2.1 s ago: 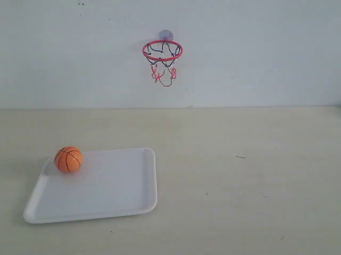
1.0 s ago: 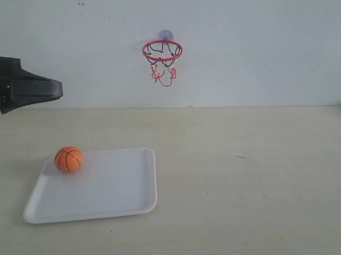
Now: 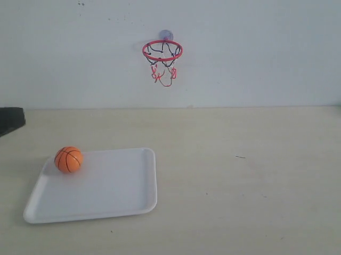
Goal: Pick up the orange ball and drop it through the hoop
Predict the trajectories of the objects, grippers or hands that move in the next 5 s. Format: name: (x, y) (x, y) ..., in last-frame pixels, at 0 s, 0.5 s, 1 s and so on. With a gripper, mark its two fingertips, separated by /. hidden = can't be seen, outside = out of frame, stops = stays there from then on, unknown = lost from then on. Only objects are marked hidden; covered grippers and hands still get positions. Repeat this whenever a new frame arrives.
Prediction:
small orange basketball: (69, 159) (69, 159) (69, 159) (69, 159) (69, 159) (69, 159) (77, 157) (77, 155) (85, 120) (112, 74) (136, 35)
robot's left gripper: (17, 114)/(19, 114) outside outside outside/(1, 143) (34, 150)/(66, 150) (48, 146)/(78, 151) (64, 160)/(85, 165) (64, 161)/(83, 166) (66, 127)/(85, 132) (100, 61)/(117, 63) (133, 42)/(148, 40)

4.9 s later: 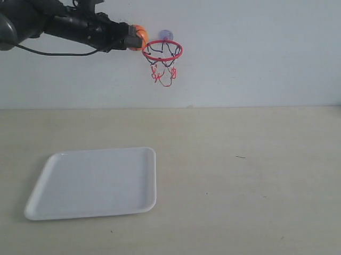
small orange basketball: (136, 38) (139, 26) (144, 27) (149, 26) (162, 38) (188, 70) (213, 103) (219, 110) (215, 118) (208, 117) (210, 115)
robot's left gripper: (128, 45)/(143, 43) (133, 34)/(148, 31) (139, 37)/(153, 30) (145, 37)/(157, 28) (147, 38)/(163, 28) (143, 41)/(146, 39) (116, 59)/(116, 58) (105, 110)/(107, 109) (75, 200)/(76, 199) (58, 199)/(58, 199) (27, 202)/(27, 204)

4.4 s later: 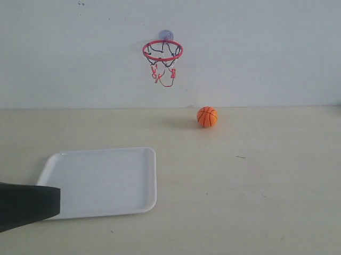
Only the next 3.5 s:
robot's left gripper: (58, 199)/(59, 199) (43, 198)/(43, 198) outside outside outside outside stops

